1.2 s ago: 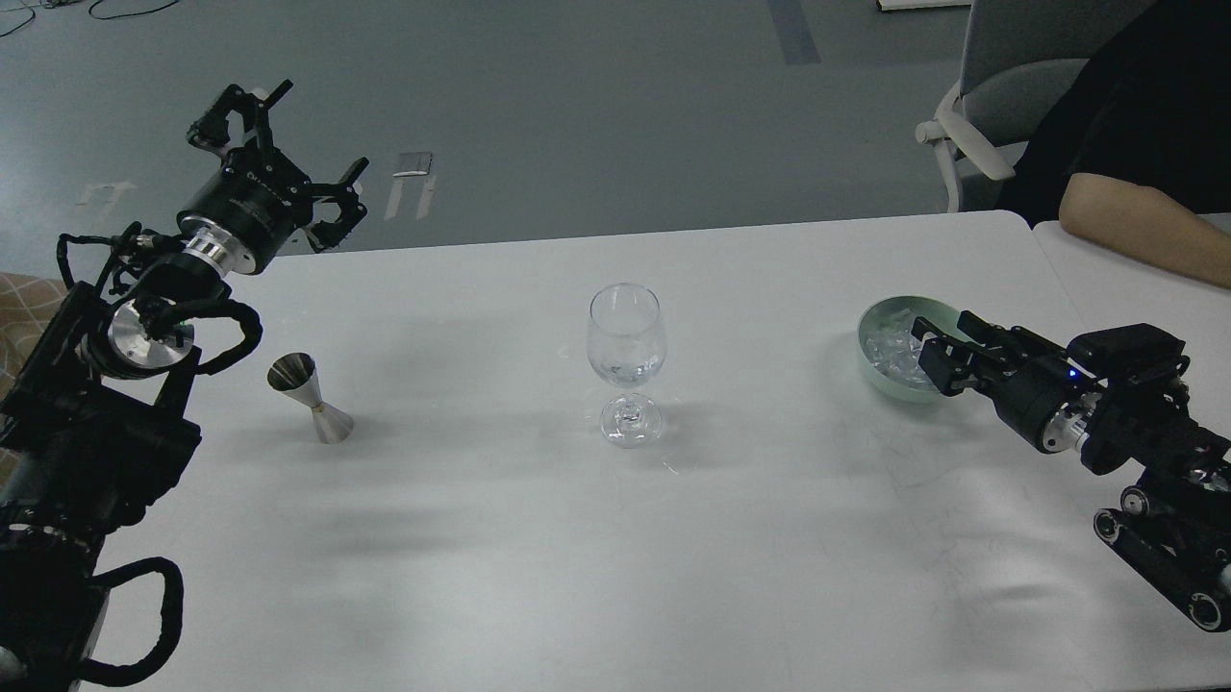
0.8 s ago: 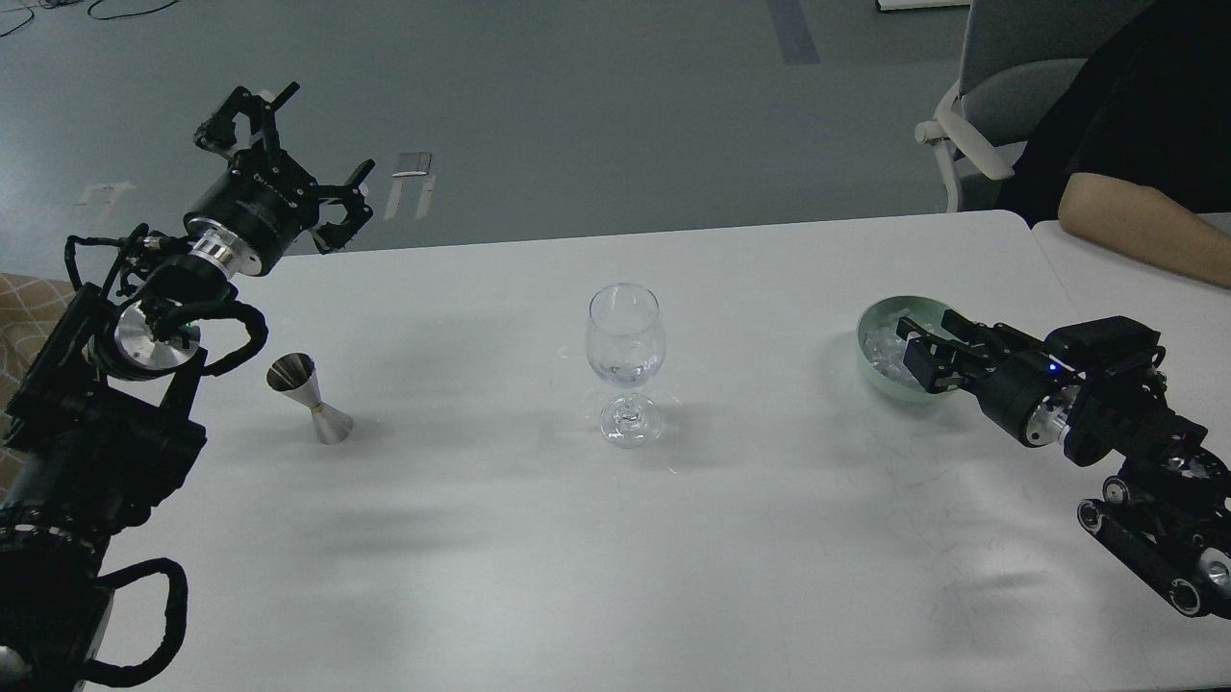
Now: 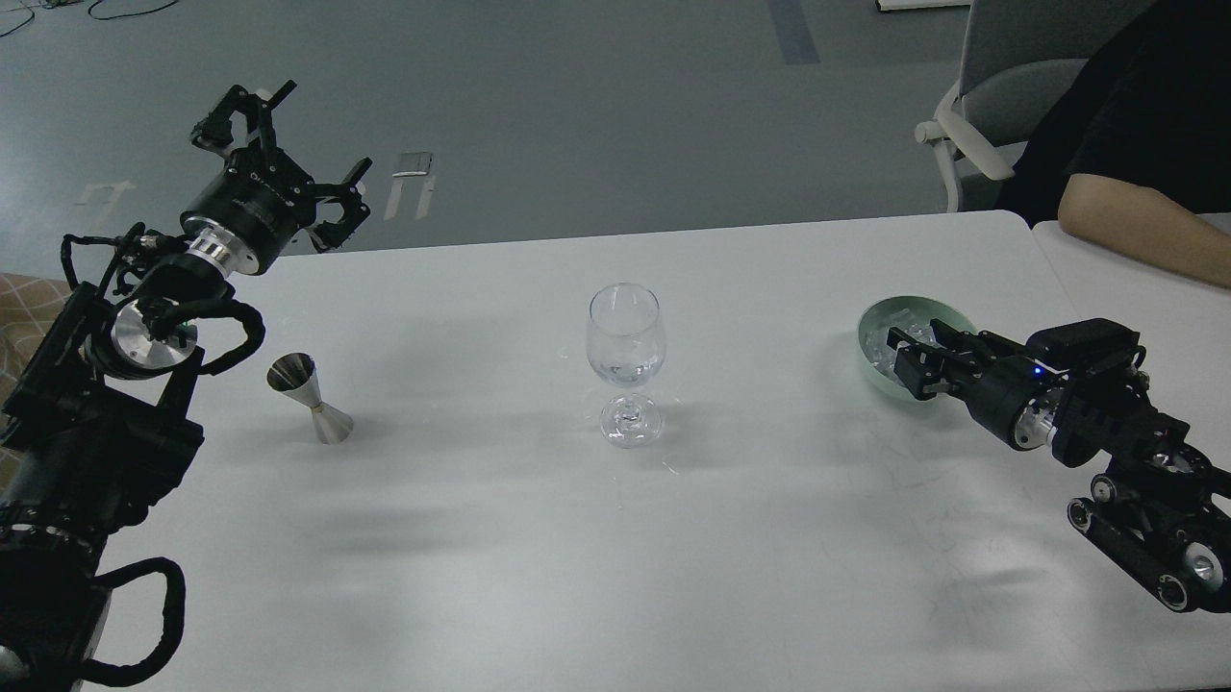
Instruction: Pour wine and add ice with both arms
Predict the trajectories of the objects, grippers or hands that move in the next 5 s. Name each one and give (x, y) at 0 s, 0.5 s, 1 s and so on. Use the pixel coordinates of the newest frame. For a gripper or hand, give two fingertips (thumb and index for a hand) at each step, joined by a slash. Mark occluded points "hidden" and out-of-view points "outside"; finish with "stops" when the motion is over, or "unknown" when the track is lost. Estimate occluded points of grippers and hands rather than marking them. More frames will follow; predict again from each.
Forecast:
clear ice cube: (902, 342) (902, 342) (902, 342) (903, 342) (905, 341) (907, 340) (908, 335) (897, 283) (850, 189) (725, 204) (667, 254)
right robot hand: (891, 336)/(919, 338) (893, 333)/(920, 336) (894, 331)/(921, 334) (897, 331)/(921, 333) (900, 332)/(919, 334) (903, 332)/(917, 334) (903, 325)/(917, 328) (887, 273)/(904, 269) (834, 181)/(855, 168) (706, 205)/(727, 182) (647, 257)/(667, 233)
robot's right gripper: (889, 343)/(926, 335) (888, 337)/(926, 330) (891, 337)/(930, 330) (895, 336)/(929, 330) (898, 336)/(926, 331) (900, 339)/(927, 334) (913, 335)/(913, 335) (905, 287)/(905, 287) (834, 169)/(834, 169) (705, 212)/(705, 212) (638, 278)/(638, 278)

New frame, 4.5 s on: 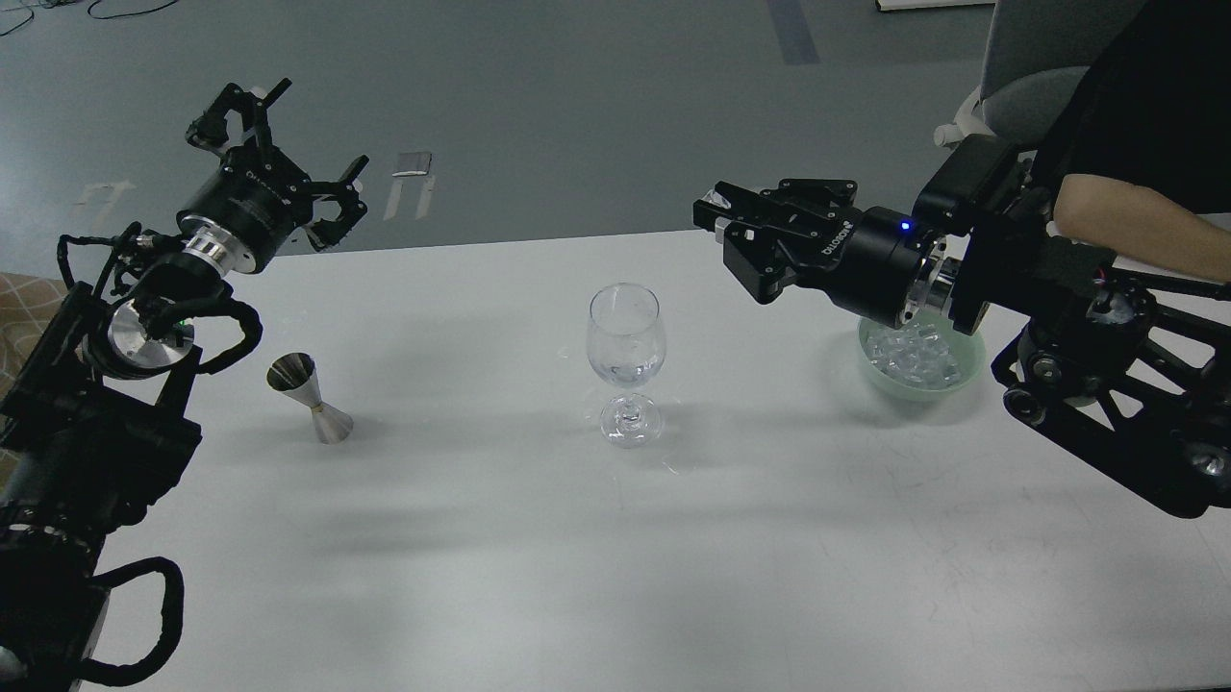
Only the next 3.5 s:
clear ice cube: (716, 210) (663, 259) (626, 290) (617, 292) (620, 321) (627, 365) stops
right robot hand: (696, 211)/(717, 188) (642, 262)/(662, 238) (605, 294)/(624, 269) (597, 297)/(617, 272) (595, 297)/(617, 270) (590, 273)/(619, 243) (587, 235)/(617, 202) outside
robot's right gripper: (698, 218)/(698, 218) (634, 281)/(634, 281) (614, 297)/(614, 297) (605, 298)/(607, 296) (598, 306)/(615, 286) (594, 309)/(619, 280) (616, 106)/(685, 65) outside

